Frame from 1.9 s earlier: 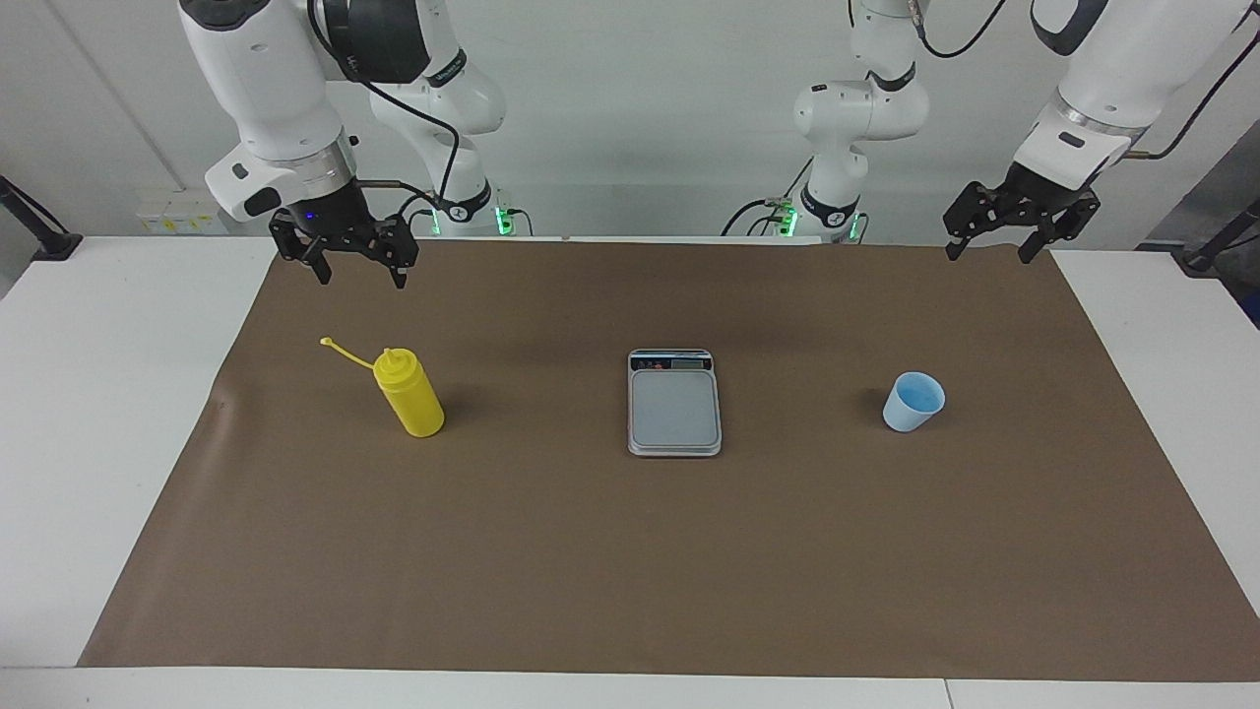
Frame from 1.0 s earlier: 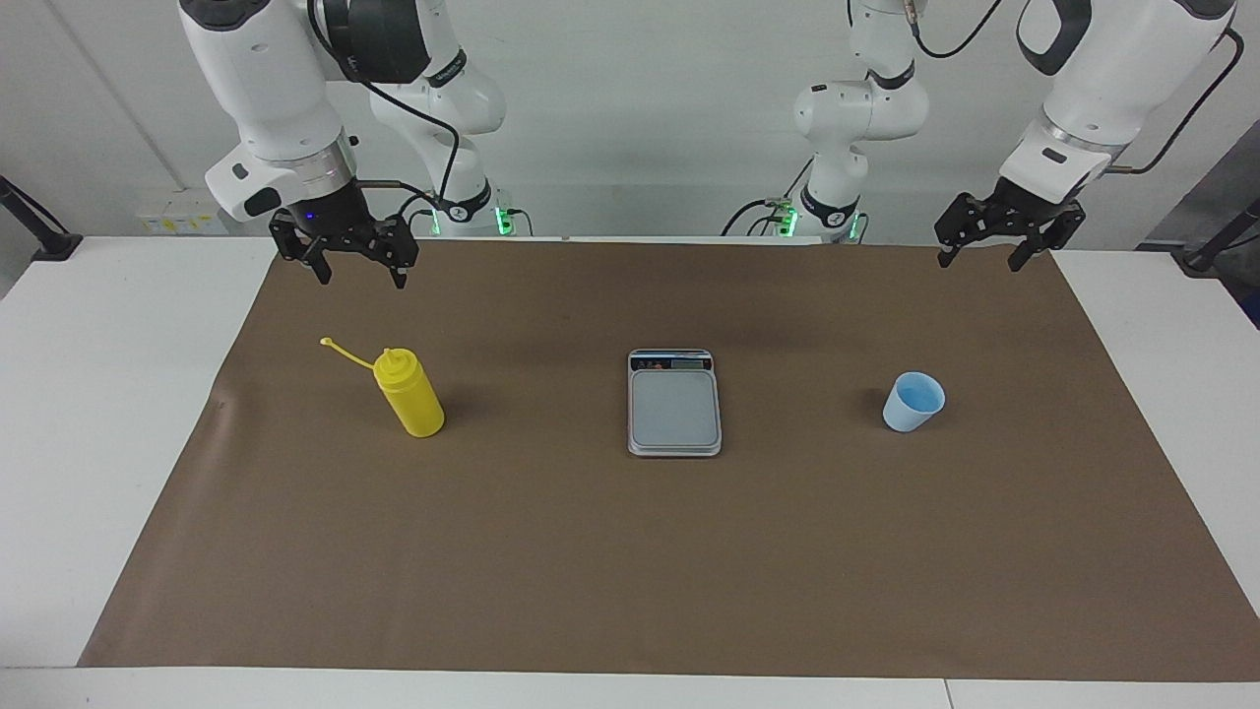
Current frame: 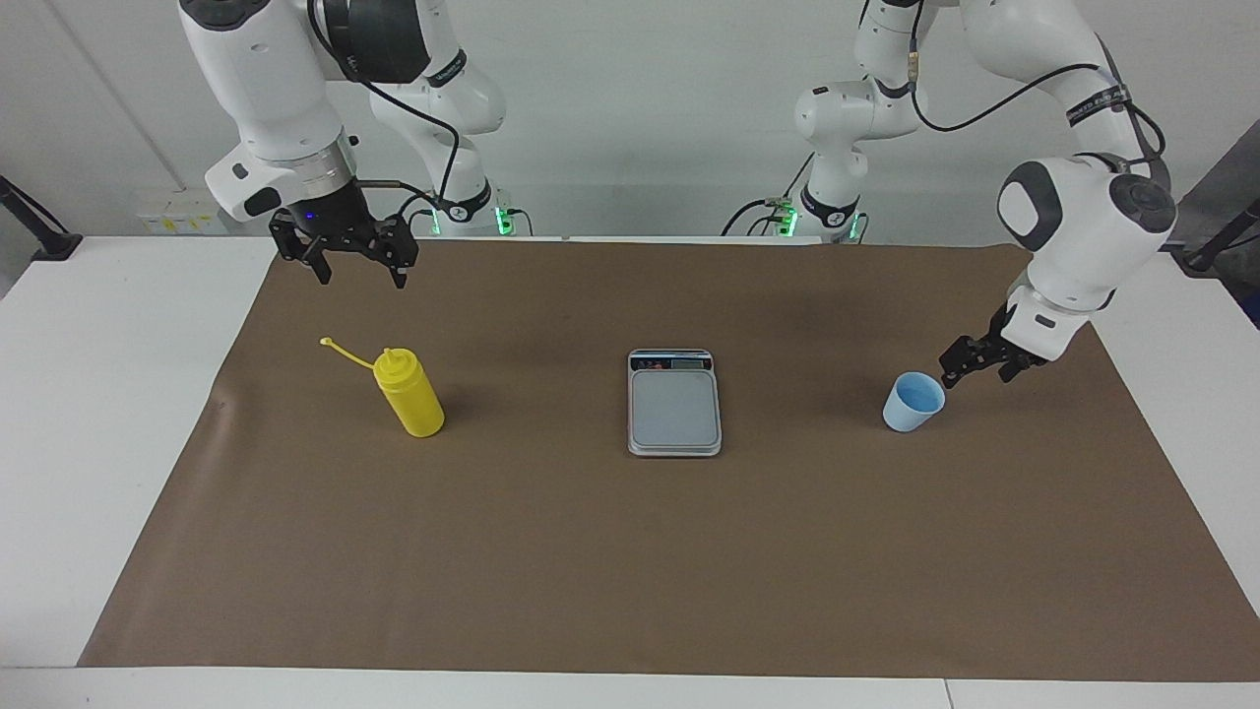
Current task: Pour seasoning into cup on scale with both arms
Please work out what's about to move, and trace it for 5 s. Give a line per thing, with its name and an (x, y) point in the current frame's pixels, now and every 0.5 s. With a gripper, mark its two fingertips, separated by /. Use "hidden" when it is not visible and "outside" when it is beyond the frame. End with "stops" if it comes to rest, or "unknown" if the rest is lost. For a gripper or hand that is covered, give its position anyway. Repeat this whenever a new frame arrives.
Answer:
light blue cup: (913, 402) (913, 402) (911, 404) (919, 406) (828, 387) (717, 384) (682, 394) stops
robot's left gripper: (955, 381)/(1009, 375) (926, 395)/(975, 387) (920, 401)/(949, 395) (939, 406)/(941, 406) (865, 390)/(867, 390) (728, 382)/(730, 382) (699, 398)/(701, 398) (693, 400)/(694, 400) (685, 404)/(705, 403) (738, 394)/(795, 388) (855, 348)/(919, 349)

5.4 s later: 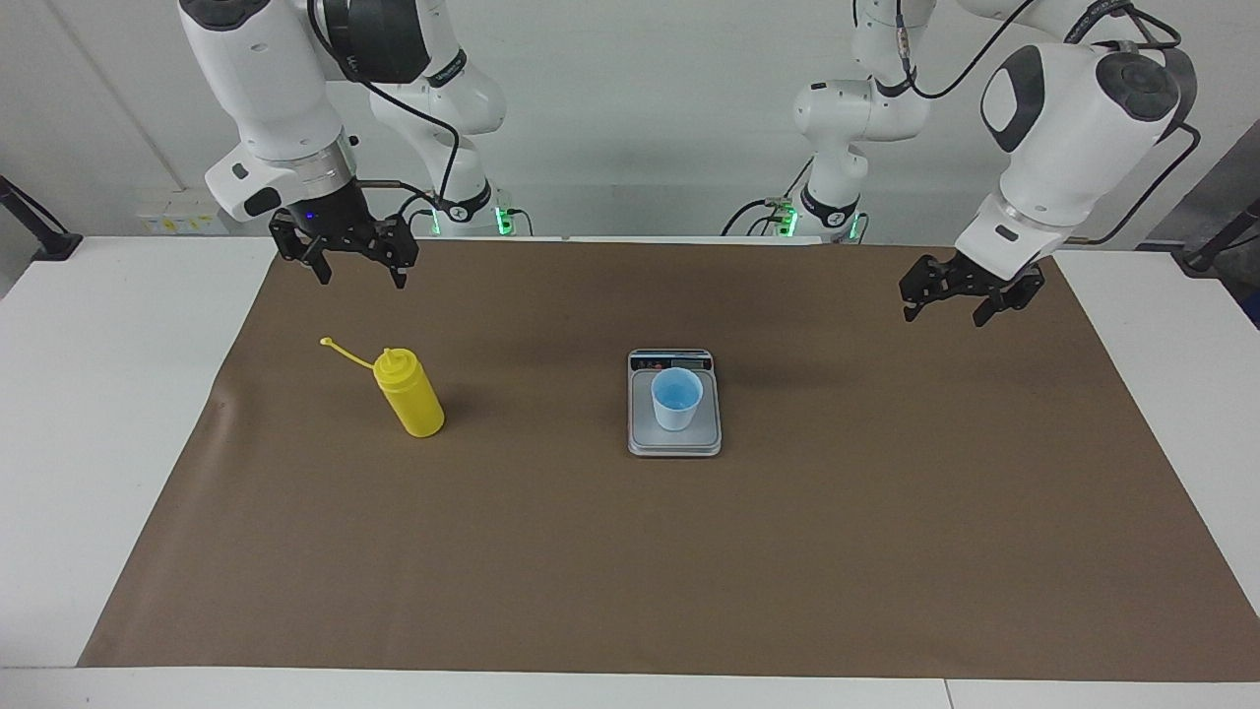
robot's left gripper: (918, 312)/(983, 316) (931, 298)/(998, 301) (952, 284)/(1020, 286) (953, 272)/(1021, 274) stops
robot's right gripper: (329, 278)/(398, 282) (329, 278)/(398, 282) (329, 278)/(398, 282) (328, 277)/(398, 282) (294, 269)/(354, 285) (300, 283)/(324, 321) (317, 311)/(318, 357) (331, 337)/(324, 384) (354, 357)/(346, 405) (384, 385)/(374, 432) (413, 388)/(405, 436)

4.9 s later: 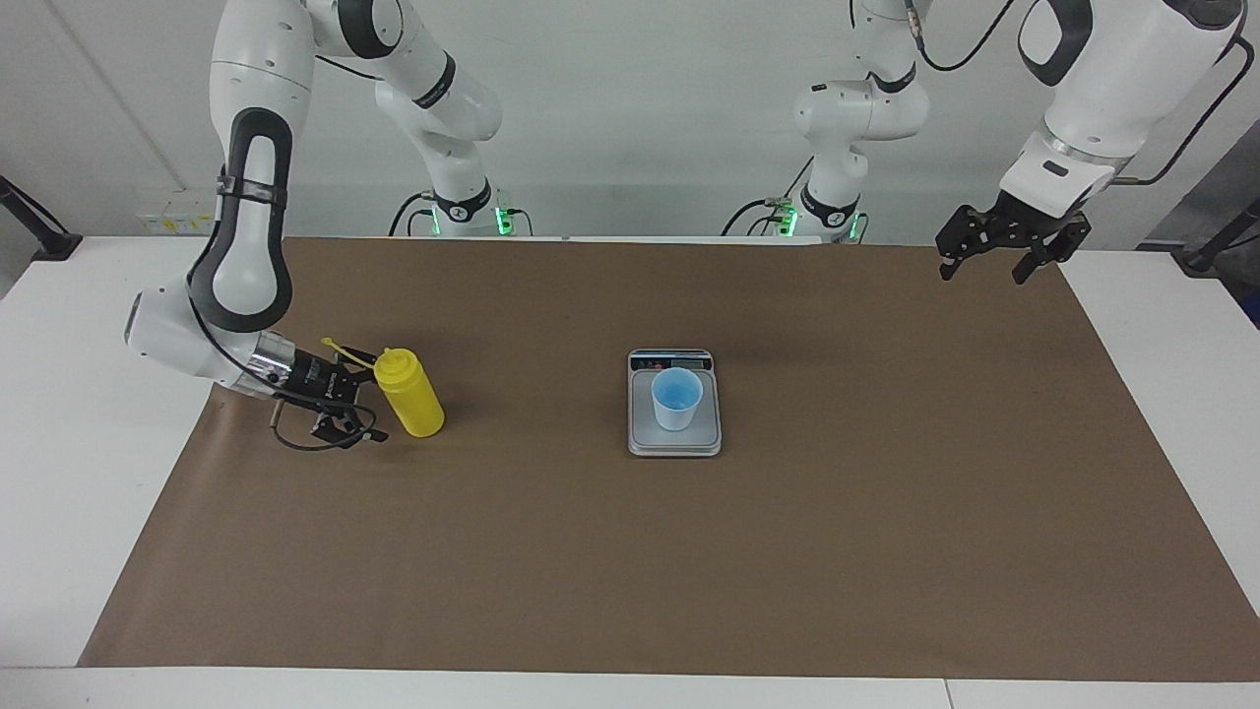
yellow squeeze bottle: (407, 392) (417, 391) (419, 388) (450, 399) (498, 417) (530, 423) (577, 435) (602, 446) (605, 450) (606, 453) (606, 463)
robot's right gripper: (412, 389)/(403, 437) (421, 377)/(416, 424) (429, 377)/(427, 413) (456, 392)/(454, 420) (514, 415)/(507, 444) (561, 428)/(555, 457) (598, 438)/(603, 461) (591, 452)/(608, 470) (593, 450)/(617, 465) (587, 452)/(615, 466) (591, 463)/(624, 476)

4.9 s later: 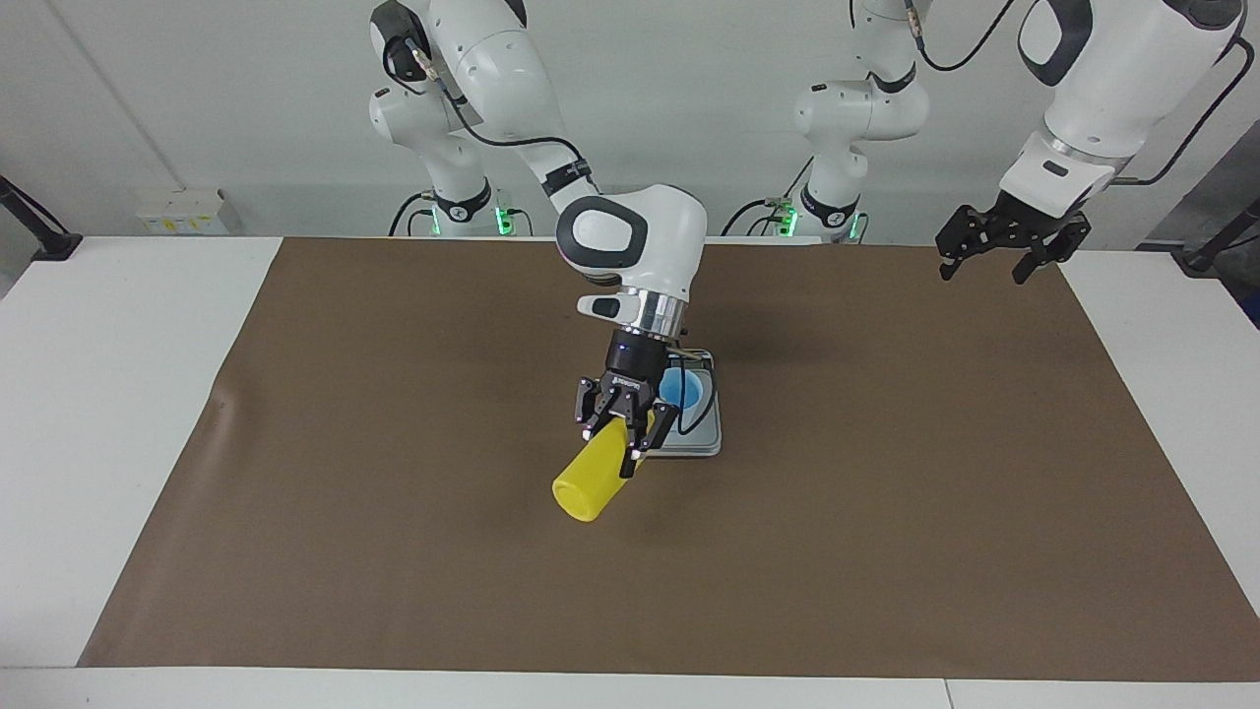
yellow squeeze bottle: (604, 463) (616, 461) (623, 459) (621, 461) (624, 457) (626, 457) (624, 453) (610, 422) (569, 369) (509, 367) (453, 369)
robot's right gripper: (591, 463)/(623, 476) (602, 461)/(634, 475) (605, 462)/(637, 475) (603, 462)/(635, 476) (607, 460)/(640, 473) (612, 457)/(644, 470) (611, 446)/(638, 461) (611, 401)/(621, 420) (572, 371)/(561, 397) (522, 369)/(500, 401) (464, 367)/(447, 399)

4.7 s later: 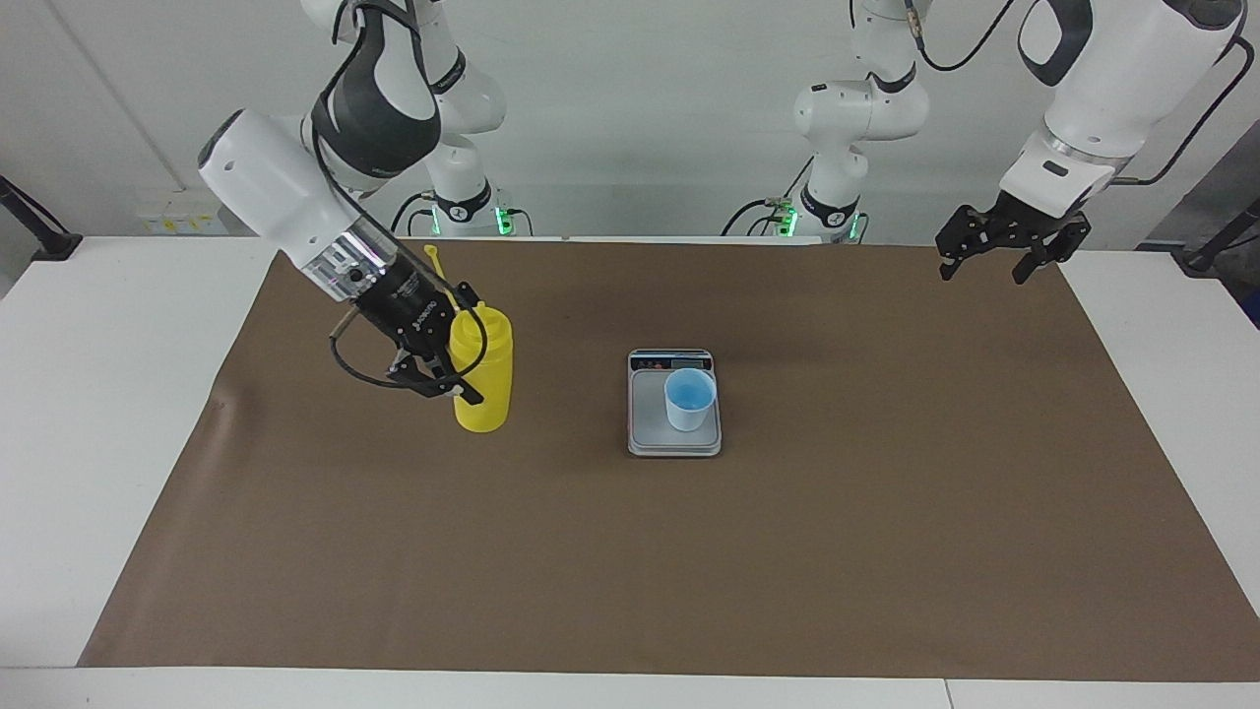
yellow squeeze bottle: (480, 368) (433, 370) (437, 386) (439, 390) (451, 396) stops
robot's right gripper: (497, 367)/(477, 399) (451, 366)/(438, 398) (453, 379)/(444, 410) (455, 381)/(448, 414) (454, 373)/(445, 415) (428, 356)/(423, 403) (397, 341)/(413, 375) (384, 335)/(431, 349) (359, 321)/(422, 331) (342, 273)/(409, 283) (320, 250)/(392, 258)

